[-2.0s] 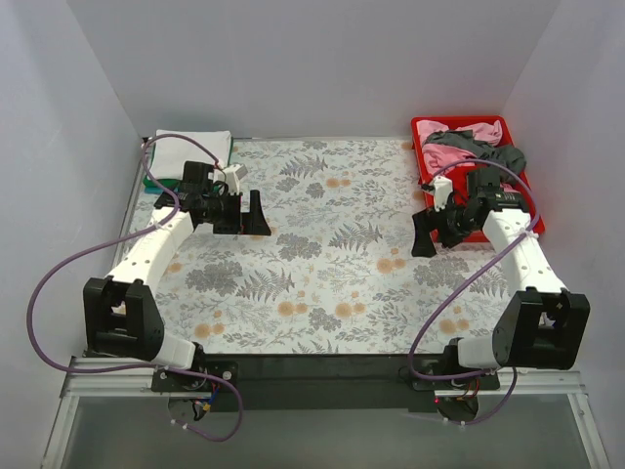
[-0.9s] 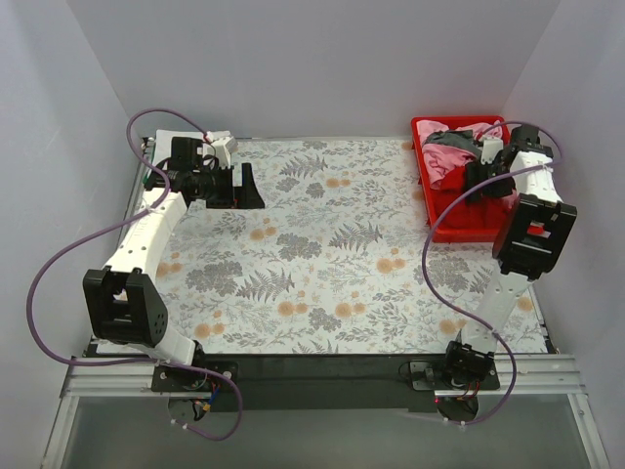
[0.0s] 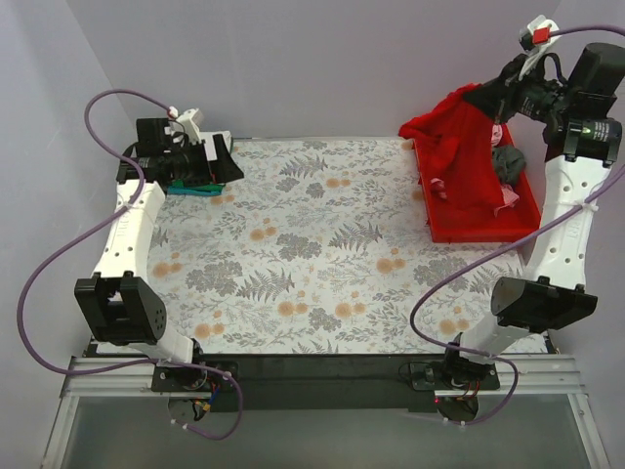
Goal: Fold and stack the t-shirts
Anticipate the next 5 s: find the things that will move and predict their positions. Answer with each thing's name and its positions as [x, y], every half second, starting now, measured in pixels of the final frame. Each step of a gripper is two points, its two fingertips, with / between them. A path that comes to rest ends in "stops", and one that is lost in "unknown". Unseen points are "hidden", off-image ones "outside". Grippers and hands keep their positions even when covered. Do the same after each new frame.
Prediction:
red t-shirt: [458, 147] [315, 240] [312, 248] [311, 248] [303, 249] [286, 249] [278, 249] [276, 250] [281, 251] [308, 279] [298, 288]
robot's left gripper: [216, 178]/[244, 174] [203, 173]/[228, 169] [250, 239]/[269, 247] [248, 243]/[271, 254] [245, 239]/[247, 240] [186, 236]/[187, 236] [155, 223]/[156, 222] [162, 227]/[163, 226] [166, 230]/[168, 229] [162, 228]/[164, 228] [164, 242]/[173, 239]
robot's right gripper: [465, 92]/[465, 92] [359, 185]/[370, 156] [370, 231]/[385, 218] [375, 237]/[392, 223] [392, 232]/[392, 232] [405, 233]/[405, 233] [418, 251]/[418, 251] [354, 252]/[362, 231] [293, 280]/[300, 257] [358, 298]/[358, 298] [363, 309]/[358, 284]

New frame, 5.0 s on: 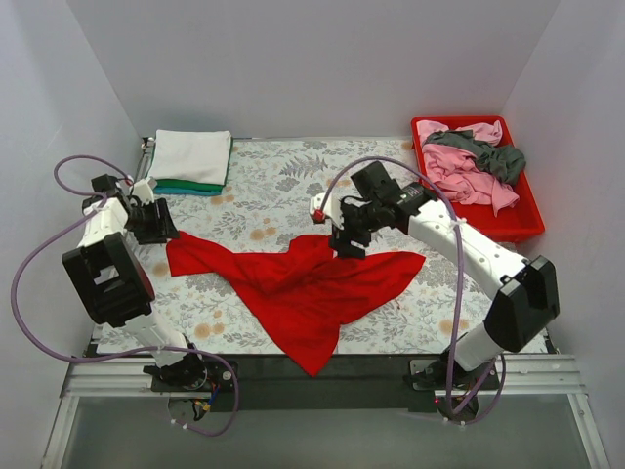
red t-shirt: [298, 288] [297, 288] [297, 287] [292, 282] [284, 281] [276, 279] [275, 279] [257, 280] [244, 280] [245, 281] [249, 288]
robot's left gripper: [167, 240]/[180, 237] [169, 252]/[187, 247] [180, 253]/[183, 252] [163, 264]/[164, 263] [139, 275]/[141, 275] [191, 217]/[207, 224] [242, 223]/[250, 228] [156, 266]/[158, 266] [196, 230]/[207, 233] [199, 244]/[210, 246] [171, 273]/[172, 273]
robot's right gripper: [337, 258]/[337, 232] [276, 297]/[269, 270] [285, 265]/[285, 265] [325, 189]/[325, 189] [358, 208]/[358, 208] [349, 213]/[349, 213] [343, 212]/[343, 212] [335, 212]/[344, 196] [353, 236]/[363, 221] [358, 233]/[358, 233] [395, 258]/[395, 258]

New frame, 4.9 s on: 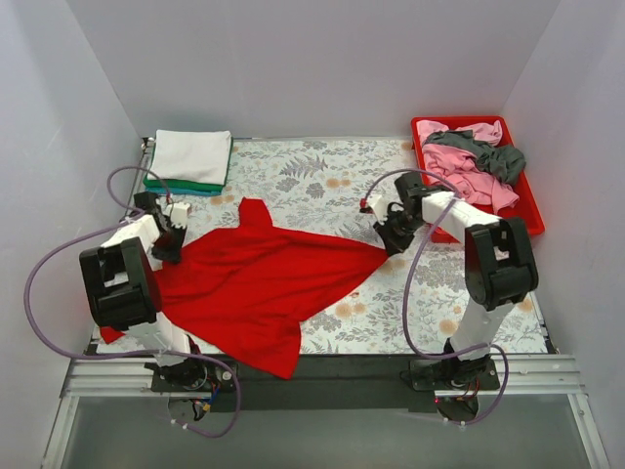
red t-shirt: [249, 285] [251, 298] [249, 296] [249, 296] [249, 296] [250, 298] [251, 299] [252, 300] [252, 300] [252, 300] [251, 292]
robot's left gripper: [178, 262]/[179, 262] [179, 241]/[182, 241] [249, 213]/[260, 214] [259, 215]/[266, 216] [258, 207]/[259, 207] [292, 229]/[302, 234] [244, 275]/[245, 276] [255, 220]/[262, 225] [285, 237]/[293, 242] [288, 234]/[289, 234] [258, 192]/[259, 192]
robot's right gripper: [388, 254]/[388, 254] [401, 286]/[401, 286] [401, 283]/[401, 283] [401, 283]/[401, 283] [400, 283]/[400, 283] [404, 281]/[404, 281] [407, 284]/[407, 284] [408, 284]/[408, 284] [407, 285]/[407, 285] [407, 282]/[407, 282] [403, 273]/[403, 273]

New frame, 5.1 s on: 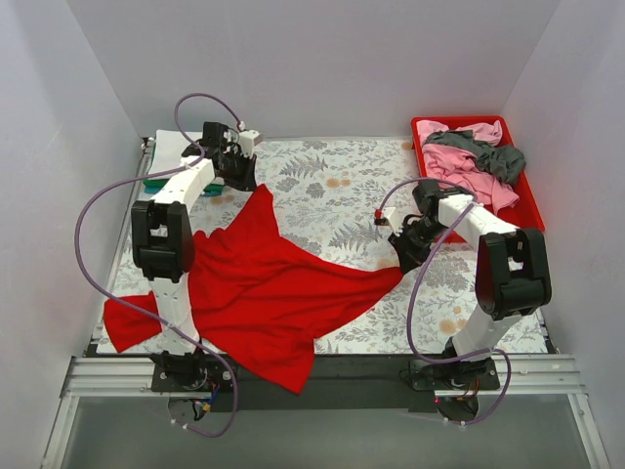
red t-shirt: [251, 291] [252, 297] [252, 298] [252, 298] [252, 298] [253, 292] [277, 260] [283, 225] [291, 147] [289, 149] [297, 190]
robot's left gripper: [258, 189]/[259, 189] [282, 250]/[287, 258] [285, 246]/[285, 257] [292, 268]/[285, 282] [292, 265]/[288, 273] [266, 216]/[266, 217] [192, 155]/[193, 156] [156, 109]/[157, 110] [82, 39]/[85, 40] outside [27, 44]/[32, 44]
robot's right gripper: [402, 272]/[402, 272] [403, 273]/[403, 273] [403, 274]/[403, 274] [403, 275]/[403, 275] [402, 276]/[402, 276] [404, 270]/[404, 270] [403, 202]/[403, 202] [410, 137]/[410, 137] [468, 60]/[468, 60] [587, 43]/[587, 43] [500, 41]/[500, 41]

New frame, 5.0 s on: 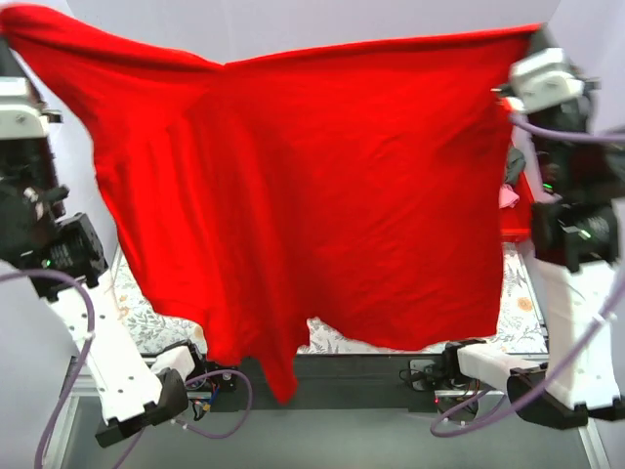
red t-shirt: [297, 184] [295, 262] [292, 257] [296, 266] [298, 271] [298, 271] [296, 271] [281, 259] stops
robot's left gripper: outside [154, 145]/[156, 146] [196, 148]/[197, 148] [203, 180]/[205, 181] [224, 254]/[233, 261] [197, 243]/[207, 244] [195, 243]/[202, 242] [184, 227]/[189, 226] [178, 207]/[189, 206] [213, 222]/[226, 224] [217, 232]/[228, 234]
robot's right gripper: [534, 24]/[534, 24] [397, 150]/[397, 150] [383, 167]/[383, 167] [387, 169]/[387, 169] [392, 188]/[393, 187] [391, 189]/[394, 181] [372, 216]/[373, 214] [377, 210]/[378, 208] [369, 205]/[372, 201] [374, 212]/[377, 208] [375, 214]/[378, 209]

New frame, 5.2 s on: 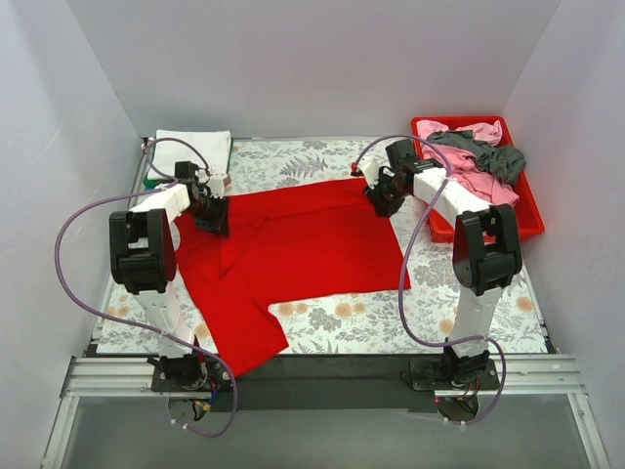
red t-shirt: [277, 256] [277, 256] [277, 256] [277, 256] [277, 256] [277, 256] [277, 256] [278, 256] [287, 255] [295, 255] [295, 255]
robot's left gripper: [222, 233]/[230, 234] [222, 232]/[232, 234] [218, 223]/[229, 225] [221, 226]/[229, 228] [225, 230]/[227, 230] [260, 244]/[262, 244] [233, 231]/[241, 231] [191, 235]/[197, 233] [194, 234]/[200, 233] [202, 211]/[215, 210] [218, 266]/[229, 274]
robot's right gripper: [377, 215]/[380, 211] [378, 215]/[381, 211] [378, 215]/[381, 211] [378, 215]/[381, 211] [380, 214]/[383, 210] [380, 214]/[383, 210] [379, 216]/[382, 212] [374, 214]/[376, 211] [388, 218]/[390, 216] [391, 222]/[398, 214] [409, 280]/[411, 270]

